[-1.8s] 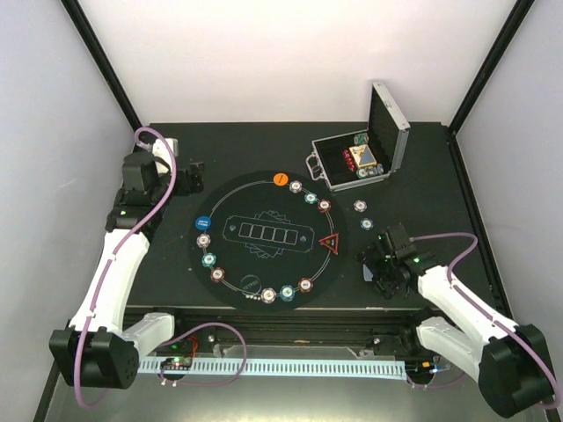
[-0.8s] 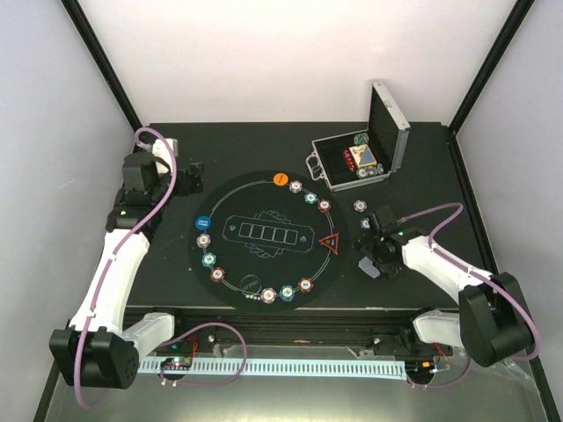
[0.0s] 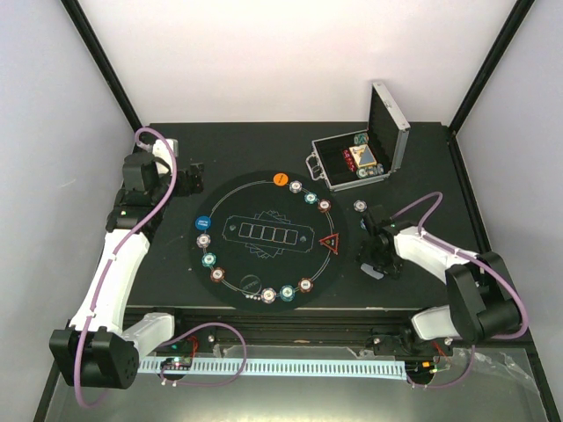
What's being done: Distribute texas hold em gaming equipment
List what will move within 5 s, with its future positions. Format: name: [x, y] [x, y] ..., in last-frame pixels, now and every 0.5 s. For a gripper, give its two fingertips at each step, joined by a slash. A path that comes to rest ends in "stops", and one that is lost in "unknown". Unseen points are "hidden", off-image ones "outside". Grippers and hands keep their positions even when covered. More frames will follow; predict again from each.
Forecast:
deck of blue-backed cards: [375, 268] [375, 267] [371, 257] [349, 245] [312, 245] [297, 252] [293, 258] stops
blue-backed playing card: [375, 268] [375, 267] [371, 257] [349, 245] [312, 244] [297, 251] [293, 257] stops
robot's left gripper: [168, 166]/[202, 166] [169, 167]/[203, 167] [170, 167]/[204, 167] [197, 174]/[226, 176] [261, 230]/[273, 226] [279, 249]/[287, 242] [283, 257]/[290, 255] [283, 256]/[289, 255] [282, 255]/[288, 254] [282, 255]/[286, 254] [279, 253]/[283, 252]
robot's right gripper: [362, 262]/[386, 271] [365, 263]/[383, 270] [363, 257]/[381, 262] [345, 248]/[362, 247] [307, 263]/[320, 253] [294, 271]/[304, 258] [293, 274]/[303, 260] stops

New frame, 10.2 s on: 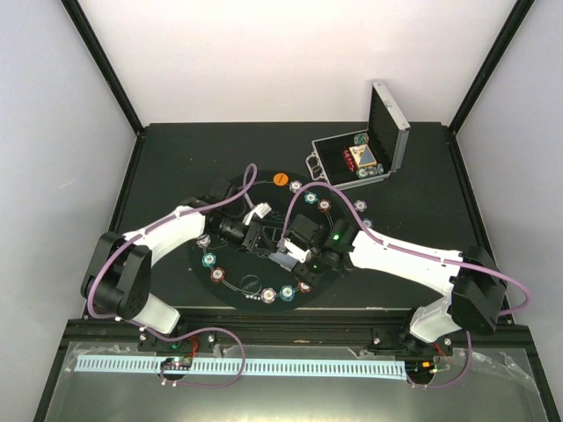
deck of blue-backed cards: [293, 263] [294, 262] [296, 259] [298, 258] [301, 255] [301, 255] [301, 255] [303, 254] [303, 257] stops
blue-backed playing card: [285, 258] [277, 251] [259, 235] [238, 219] [226, 212] [219, 208] [214, 206] [214, 206] hidden hidden hidden
blue-backed playing card: hidden [294, 261] [296, 259] [298, 257] [301, 254] [301, 254] [301, 254] [303, 254] [303, 256] stops
robot's left gripper: [276, 250]/[276, 250] [268, 245]/[268, 245] [247, 230]/[247, 230] [227, 210]/[227, 210] [216, 206]/[216, 206] [208, 203]/[208, 203] [199, 200]/[205, 201] [193, 171]/[211, 171] [274, 228]/[282, 229] [290, 250]/[296, 252] [292, 254]/[299, 256]
robot's right gripper: [300, 278]/[309, 264] [301, 278]/[311, 264] [300, 274]/[311, 262] [302, 273]/[313, 260] [303, 269]/[314, 257] [303, 269]/[314, 257] [304, 270]/[316, 258] [307, 267]/[319, 255] [306, 271]/[317, 258] [304, 274]/[315, 261] [305, 275]/[315, 262]

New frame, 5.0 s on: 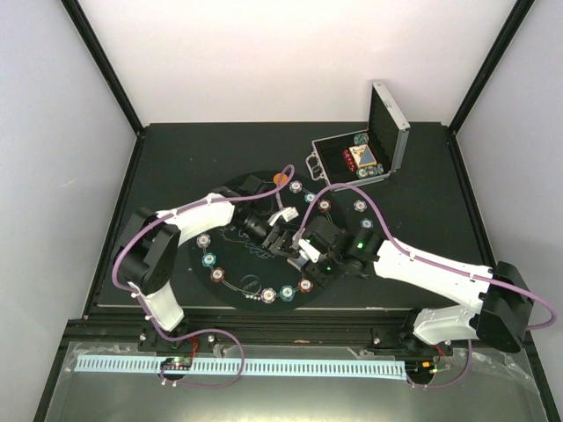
deck of blue-backed cards: [302, 260] [302, 261] [303, 261] [303, 261] [304, 260] [318, 245] [341, 223] [349, 216] [346, 216] stops
blue-backed playing card: [302, 259] [302, 260] [302, 260] [300, 258] [290, 248] [271, 227] [258, 209] [263, 203] [265, 198] [265, 186] [266, 184]
blue-backed playing card: hidden hidden hidden hidden [304, 258] [318, 244] [341, 222] [349, 216] [346, 216] stops
robot's left gripper: [292, 254]/[299, 256] [294, 254]/[299, 255] [294, 253]/[298, 254] [295, 252]/[295, 252] [286, 242]/[286, 242] [255, 221]/[256, 221] [255, 204]/[255, 204] [260, 196]/[260, 196] [263, 189]/[263, 189] [263, 174]/[263, 176] [265, 166]/[268, 176]
robot's right gripper: [305, 275]/[315, 262] [305, 276]/[316, 263] [306, 277]/[316, 264] [306, 277]/[316, 264] [307, 275]/[318, 262] [313, 265]/[326, 254] [340, 236]/[356, 230] [343, 233]/[358, 228] [340, 235]/[355, 230] stops

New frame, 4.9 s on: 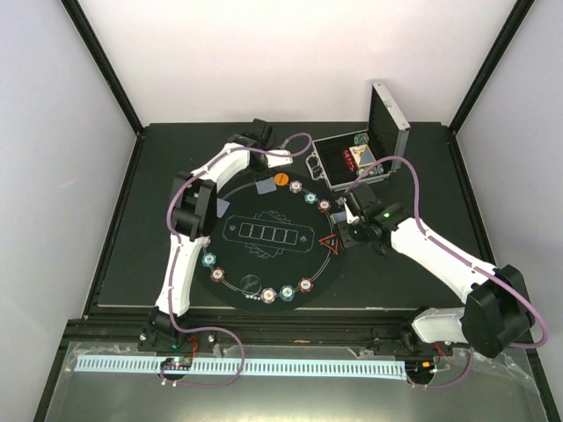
deck of blue-backed cards: [345, 217] [340, 219] [314, 238] [303, 252] [298, 260] [298, 262] [298, 263] [298, 263] [298, 263] [305, 258] [324, 240]
blue-backed playing card: [345, 217] [340, 219] [314, 237] [303, 251] [298, 259] [298, 261] [298, 262] [298, 262] [296, 261] [292, 257] [285, 250]
robot's left gripper: [266, 167]/[268, 176] [254, 150]/[265, 164] [266, 211]/[277, 212] [283, 236]/[289, 237] [288, 253]/[294, 254] [290, 256]/[296, 257] [291, 256]/[297, 257] [291, 256]/[295, 256] [288, 253]/[291, 254] [287, 250]/[287, 250] [267, 235]/[267, 235]
robot's right gripper: [339, 235]/[354, 231] [335, 237]/[350, 231] [314, 255]/[326, 244] [302, 272]/[313, 258] [300, 275]/[310, 261] [300, 276]/[310, 262] [300, 276]/[310, 263] [301, 277]/[311, 263] [301, 277]/[311, 263] [302, 276]/[313, 263] [314, 264]/[326, 254]

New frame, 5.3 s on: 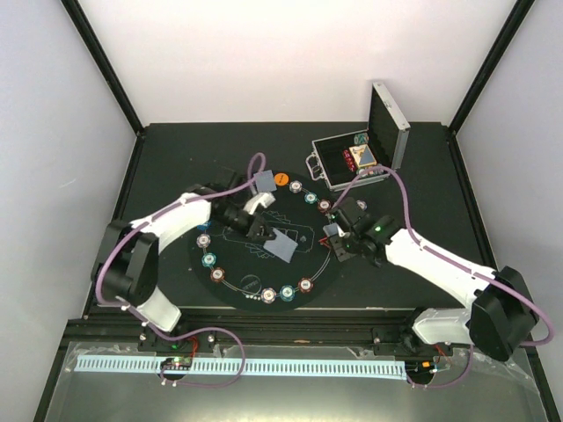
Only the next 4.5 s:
deck of blue-backed cards: [336, 229] [349, 218] [351, 219] [348, 222] [331, 233] [307, 254] [297, 261] stops
blue-backed playing card: [281, 245] [315, 264] [318, 271] stops
blue-backed playing card: [336, 229] [349, 218] [351, 219] [348, 222] [331, 232] [307, 253] [297, 260] [297, 261] [297, 262] [292, 259]
robot's left gripper: [275, 238]/[275, 238] [314, 255]/[314, 255] [316, 262]/[317, 263] [309, 253]/[317, 260] [268, 224]/[282, 229] [280, 244]/[288, 245] [290, 254]/[297, 255] [289, 258]/[295, 258] [290, 256]/[294, 257] [287, 254]/[289, 254]
robot's right gripper: [333, 247]/[348, 240] [345, 235]/[361, 230] [346, 237]/[362, 232] [345, 238]/[361, 233] [328, 249]/[343, 241] [303, 271]/[314, 258] [298, 275]/[308, 261] stops

